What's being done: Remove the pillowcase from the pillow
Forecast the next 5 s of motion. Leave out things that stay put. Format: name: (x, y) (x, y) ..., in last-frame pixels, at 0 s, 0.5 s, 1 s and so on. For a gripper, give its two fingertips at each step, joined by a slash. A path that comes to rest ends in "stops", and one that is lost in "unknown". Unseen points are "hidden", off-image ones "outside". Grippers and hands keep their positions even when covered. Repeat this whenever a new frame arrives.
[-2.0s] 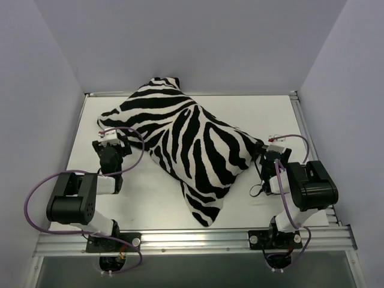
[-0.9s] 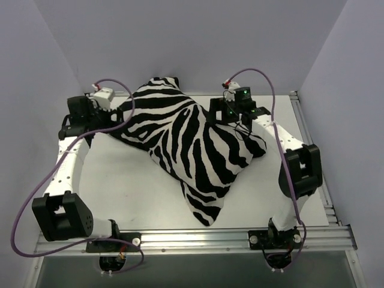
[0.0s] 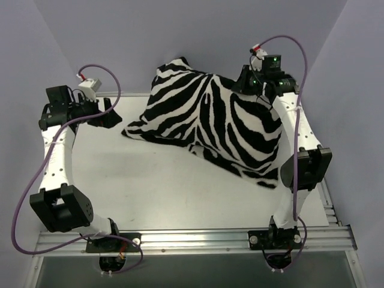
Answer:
zebra-print and grey pillowcase: (213, 119) (183, 153) (172, 169) (169, 176) (171, 170) (182, 157) (180, 159) (167, 153) (150, 152) (146, 151) (144, 150)
white pillow: hidden hidden hidden hidden hidden (185, 153) (180, 158) (169, 152) hidden hidden (144, 148)
robot's left gripper: (107, 116)/(123, 120) (105, 119)/(121, 123) (105, 125)/(124, 131) (116, 147)/(128, 152) (129, 145)/(134, 148) (127, 130)/(142, 143) (127, 142)/(140, 148) (152, 167)/(159, 185) (160, 147)/(169, 166) (181, 134)/(195, 150) (189, 142)/(189, 142)
robot's right gripper: (231, 88)/(232, 88) (178, 172)/(179, 171) (145, 196)/(162, 174) (218, 157)/(240, 157) (231, 138)/(232, 138) (230, 95)/(250, 98) (231, 150)/(245, 153) (168, 104)/(180, 106) (204, 105)/(224, 107) (207, 142)/(225, 146) (207, 145)/(207, 145)

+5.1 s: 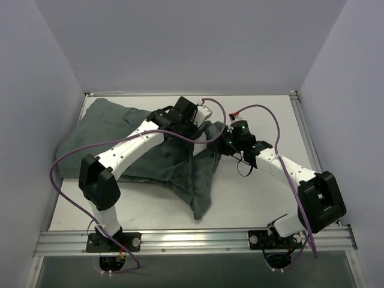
zebra-print and grey pillowcase: (144, 150) (138, 147) (142, 148) (141, 148) (139, 149) (134, 154) (128, 165) (126, 166) (129, 158) (131, 148) (127, 147)
white pillow: (144, 148) (142, 145) (142, 146) (142, 146) (140, 147) (135, 152) (130, 161) (128, 162) (132, 152) (136, 141) (134, 140)
robot's left gripper: (185, 141)/(185, 141) (149, 128)/(153, 131) (200, 126)/(210, 149) (193, 141)/(202, 158) (191, 143)/(191, 144) (173, 146)/(173, 146) (176, 156)/(176, 156) (175, 161)/(175, 162) (172, 159)/(172, 159) (160, 114)/(160, 115) (177, 121)/(177, 122)
robot's right gripper: (210, 148)/(210, 148) (215, 162)/(215, 162) (208, 161)/(208, 161) (211, 160)/(211, 160) (216, 154)/(216, 154) (210, 142)/(210, 142) (214, 140)/(224, 142) (188, 136)/(202, 137) (206, 150)/(206, 150) (204, 140)/(205, 140) (209, 126)/(228, 128)

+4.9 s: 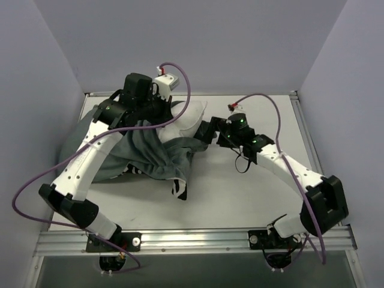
zebra-print and grey pillowcase: (129, 148) (123, 145) (123, 145) (124, 151) (129, 159) (131, 166) (130, 172) (130, 171) (130, 171) (129, 170) (125, 168)
white pillow: (136, 140) (130, 139) (131, 136) (134, 138) (139, 143) (141, 152) (141, 160) (140, 160) (140, 160) (139, 160) (134, 160)
robot's left gripper: (172, 120)/(172, 120) (179, 118)/(180, 118) (177, 107)/(178, 107) (159, 87)/(160, 87) (160, 86)/(161, 86) (176, 105)/(177, 105) (185, 111)/(185, 112) (188, 113)/(188, 113) (188, 113)/(188, 113) (188, 113)/(188, 114) (183, 115)/(184, 115)
robot's right gripper: (204, 136)/(222, 139) (181, 144)/(199, 139) (183, 157)/(183, 157) (195, 164)/(195, 164) (205, 153)/(205, 154) (218, 145)/(236, 144) (192, 133)/(209, 131) (180, 126)/(197, 122) (179, 123)/(196, 120) (178, 131)/(195, 129) (171, 132)/(182, 132)

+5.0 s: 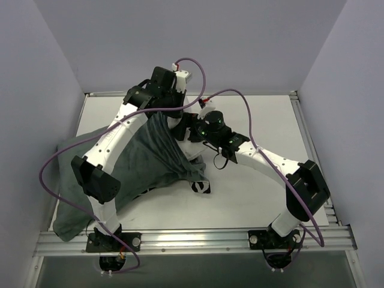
zebra-print and grey pillowcase: (125, 168) (123, 166) (124, 166) (126, 165) (128, 165) (146, 168) (153, 174) (136, 179) (130, 171) (138, 163) (159, 136)
white pillow: (134, 160) (131, 160) (133, 160) (134, 160) (136, 159) (170, 153) (187, 149) (165, 161) (162, 152) (175, 146) (200, 136)
robot's left gripper: (183, 115)/(184, 115) (164, 99)/(184, 108) (118, 146)/(133, 156) (119, 143)/(134, 152) (151, 136)/(159, 141) (141, 143)/(141, 143) (139, 155)/(139, 155) (142, 119)/(156, 134) (192, 160)/(195, 183) (182, 175)/(182, 175) (149, 166)/(149, 166)
robot's right gripper: (170, 132)/(184, 132) (182, 141)/(183, 141) (181, 141)/(183, 141) (187, 138)/(189, 138) (187, 139)/(188, 139) (213, 131)/(214, 132) (241, 125)/(242, 125) (211, 135)/(212, 136) (208, 128)/(209, 128) (221, 121)/(222, 122) (258, 123)/(259, 124)

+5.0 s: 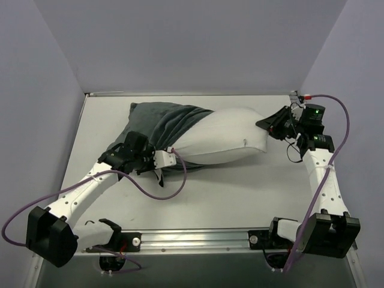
zebra-print and grey pillowcase: (159, 136) (154, 138) (147, 135) (144, 133) (143, 132) (142, 131) (138, 127) (140, 131) (147, 136) (146, 141) (153, 144)
white pillow: (200, 136) (194, 144) (183, 154) (180, 156) (179, 157) (175, 160) (170, 161) (173, 160) (195, 157) (200, 156) (202, 158)
robot's left gripper: (149, 166)/(149, 166) (136, 167)/(140, 186) (178, 109)/(190, 128) (194, 133)/(194, 134) (189, 134)/(189, 134) (188, 133)/(188, 133) (188, 134)/(188, 134) (154, 107)/(154, 107) (139, 109)/(139, 109) (116, 113)/(133, 117) (105, 111)/(123, 117)
robot's right gripper: (258, 123)/(259, 124) (243, 149)/(244, 150) (213, 186)/(214, 187) (208, 178)/(226, 179) (223, 127)/(240, 129) (205, 149)/(218, 147) (195, 166)/(201, 164) (209, 154)/(210, 154) (254, 145)/(255, 145) (258, 146)/(259, 146) (257, 142)/(258, 143)

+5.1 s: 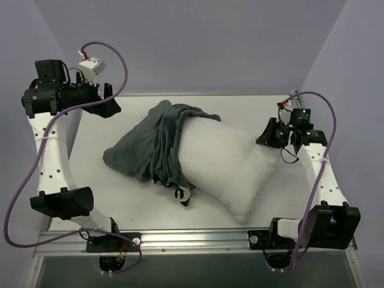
zebra-print and grey pillowcase: (155, 145) (160, 140) (161, 140) (162, 140) (165, 141) (167, 138) (168, 130) (127, 140) (107, 147) (110, 151) (110, 151)
white pillow: (203, 158) (206, 156) (206, 155) (206, 155) (207, 155) (212, 154) (253, 138) (259, 138) (257, 134) (253, 133) (253, 133)
robot's left gripper: (104, 102)/(122, 110) (99, 143)/(117, 150) (108, 144)/(122, 157) (122, 145)/(122, 145) (119, 144)/(119, 144) (116, 132)/(116, 132) (65, 96)/(66, 96) (11, 55)/(11, 55) (108, 96)/(108, 96) (102, 118)/(122, 122) (87, 156)/(110, 160)
robot's right gripper: (258, 141)/(258, 142) (256, 141)/(257, 141) (256, 139)/(257, 139) (253, 131)/(271, 135) (211, 144)/(233, 143) (207, 155)/(208, 155) (268, 140)/(269, 140) (286, 144)/(287, 144) (268, 139)/(268, 139) (263, 127)/(281, 137) (266, 135)/(286, 144)

